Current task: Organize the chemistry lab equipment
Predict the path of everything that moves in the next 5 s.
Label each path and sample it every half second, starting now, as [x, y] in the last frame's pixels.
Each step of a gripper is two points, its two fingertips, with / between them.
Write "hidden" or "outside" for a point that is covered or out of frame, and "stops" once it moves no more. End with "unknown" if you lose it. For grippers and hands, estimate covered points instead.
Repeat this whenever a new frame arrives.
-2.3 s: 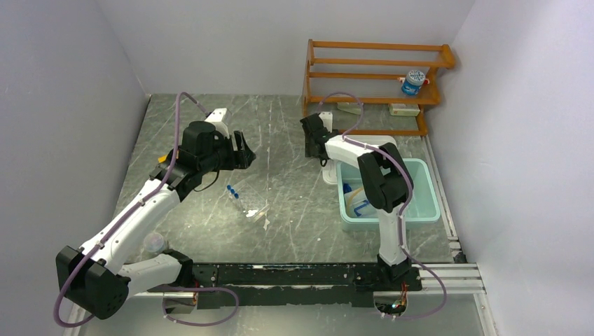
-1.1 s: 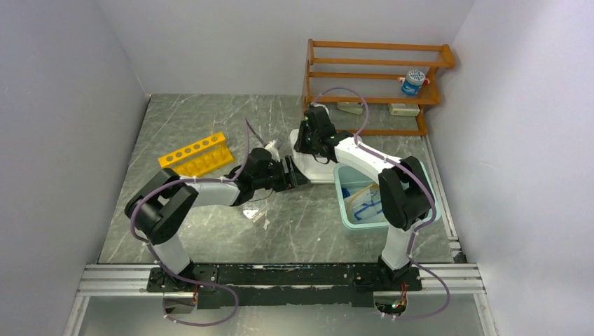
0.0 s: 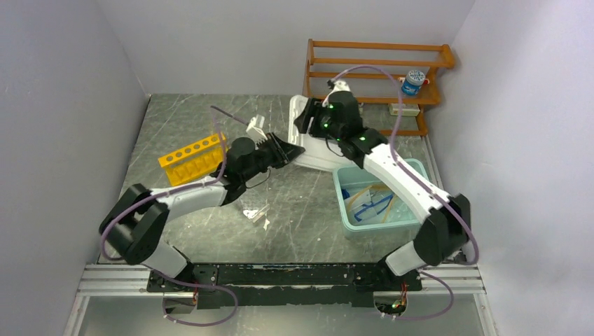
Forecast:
white plastic lid: [331, 136] [334, 130] [370, 177] [382, 197] [381, 196] [380, 195] [380, 194] [380, 192] [381, 187] [385, 186] [387, 189]
robot's left gripper: [301, 149]/[303, 149] [301, 142]/[303, 141] [336, 186]/[337, 184] [348, 203]/[349, 201] [347, 203]/[348, 200] [346, 206]/[349, 201] [340, 213]/[351, 204] [337, 208]/[350, 200] [336, 206]/[344, 203] [346, 210]/[350, 209] [352, 213]/[355, 211]
robot's right gripper: [296, 122]/[311, 123] [328, 108]/[345, 112] [345, 137]/[362, 142] [340, 151]/[355, 153] [341, 155]/[355, 156] [343, 160]/[358, 162] [341, 164]/[346, 165] [339, 165]/[341, 165] [342, 167]/[342, 167] [345, 164]/[350, 163] [345, 163]/[350, 163]

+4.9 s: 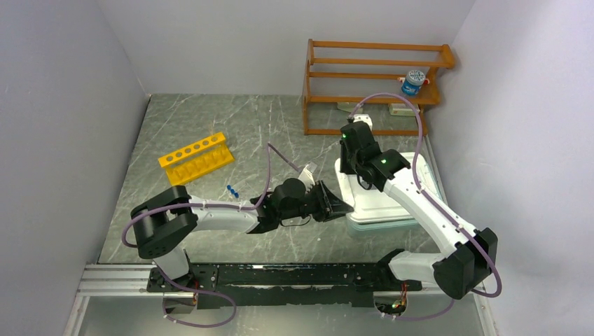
white plastic lid: [386, 187] [395, 199] [395, 198] [395, 196] [394, 192] [394, 192] [394, 191] [391, 191] [392, 190] [387, 186] [377, 176]
teal plastic bin: [391, 193] [389, 195] [389, 195] [389, 195] [391, 196] [391, 196] [391, 196] [390, 197] [391, 196] [386, 193] [376, 184]
robot's left gripper: [351, 212]/[353, 210] [356, 221]/[359, 219] [353, 213]/[356, 210] [349, 216]/[354, 212] [354, 220]/[360, 217] [352, 221]/[364, 214] [349, 218]/[362, 212] [348, 203]/[361, 198] [348, 201]/[362, 198] [348, 195]/[355, 193] [328, 170]/[336, 169]
robot's right gripper: [344, 163]/[350, 163] [346, 165]/[352, 165] [345, 168]/[357, 168] [344, 170]/[350, 170] [343, 174]/[348, 173] [344, 174]/[349, 173] [347, 166]/[364, 166] [394, 153]/[414, 165] [412, 158]/[428, 174] [404, 149]/[418, 162] [372, 138]/[387, 147]

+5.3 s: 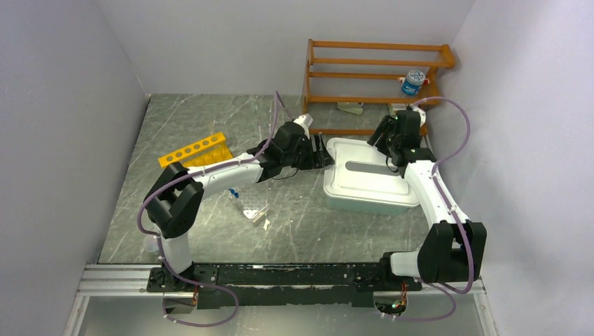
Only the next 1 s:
robot's left gripper: [319, 164]/[334, 163] [291, 132]/[314, 138] [201, 138]/[231, 142]
robot's right gripper: [371, 138]/[386, 147] [367, 138]/[391, 147] [392, 135]/[421, 148]

